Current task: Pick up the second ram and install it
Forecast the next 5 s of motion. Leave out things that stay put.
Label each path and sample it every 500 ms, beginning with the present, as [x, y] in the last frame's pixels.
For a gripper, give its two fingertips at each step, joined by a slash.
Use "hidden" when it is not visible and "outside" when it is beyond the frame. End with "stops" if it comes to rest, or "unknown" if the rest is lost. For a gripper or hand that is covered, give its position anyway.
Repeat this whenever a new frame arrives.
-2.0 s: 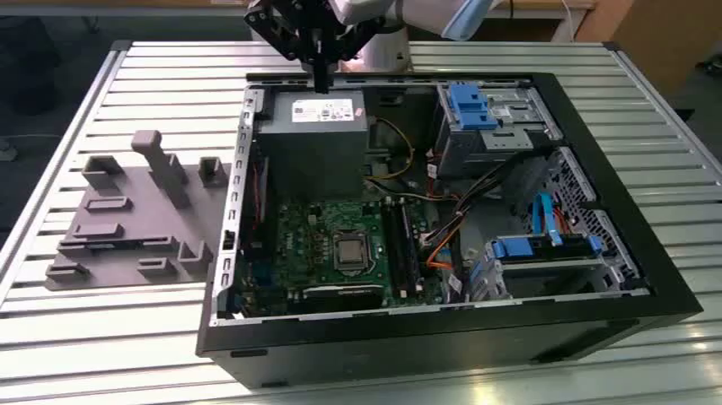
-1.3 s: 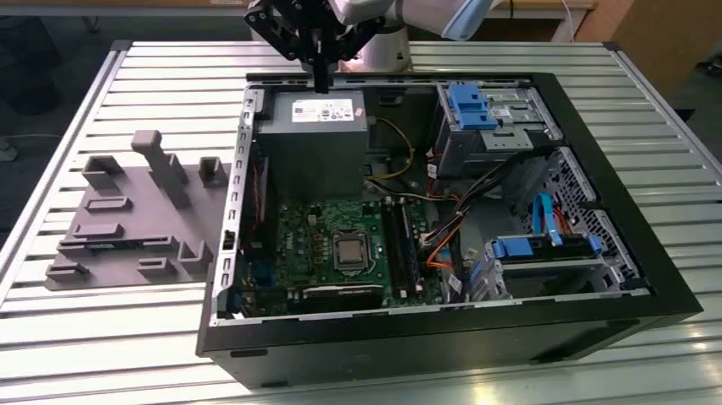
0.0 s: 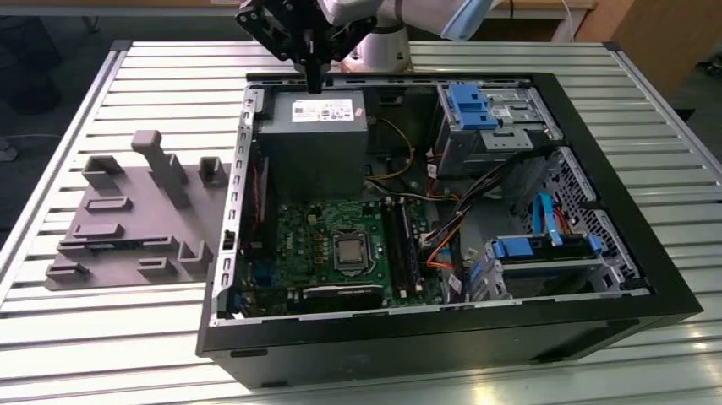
gripper: [316, 96]/[315, 96] [311, 97]/[310, 97] [308, 97]/[308, 97] [308, 98]/[307, 98] [307, 98]/[306, 98] [304, 98]/[304, 98] stops

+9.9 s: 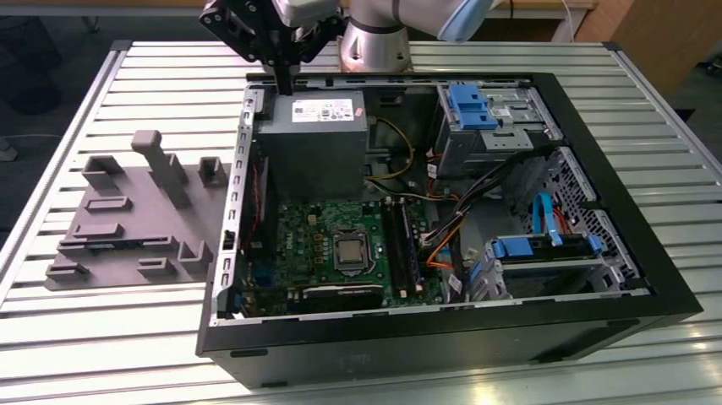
gripper: [286, 99]/[285, 99] [284, 99]/[283, 99] [281, 99]/[281, 99] [278, 100]/[278, 100] [275, 100]/[274, 100] [270, 100]/[269, 100] [265, 101]/[265, 101] [260, 101]/[259, 101] [253, 102]/[252, 102] [244, 103]/[243, 103] [236, 103]/[236, 103]

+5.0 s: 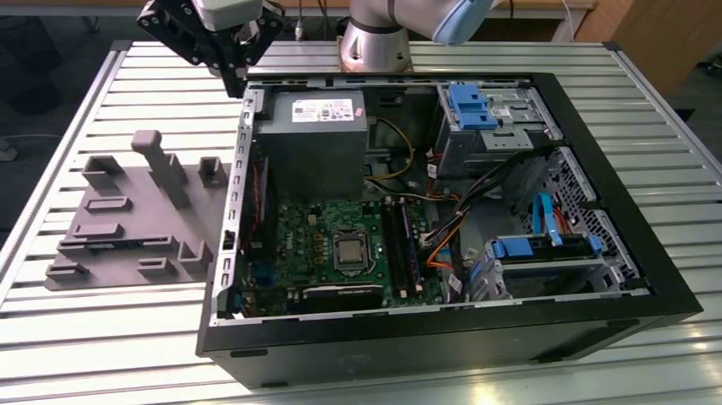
gripper: [236, 103]/[236, 103] [228, 106]/[228, 106] [218, 110]/[218, 110] [210, 114]/[209, 114] [195, 117]/[195, 117] [177, 119]/[177, 119] [172, 120]/[171, 120] [172, 120]/[171, 120] [169, 122]/[169, 122] [158, 125]/[157, 125] [144, 128]/[144, 128]

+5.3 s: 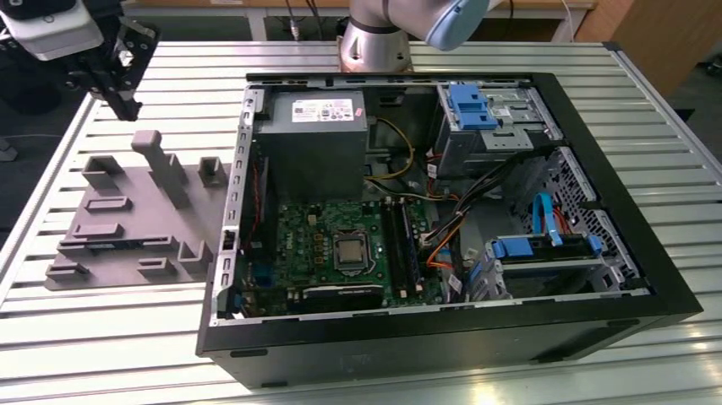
gripper: [134, 130]/[133, 130] [118, 133]/[118, 133] [110, 138]/[109, 138] [102, 144]/[101, 144] [93, 151]/[93, 151] [81, 155]/[80, 155] [65, 158]/[64, 158] [47, 161]/[47, 161] [35, 163]/[34, 163] stops

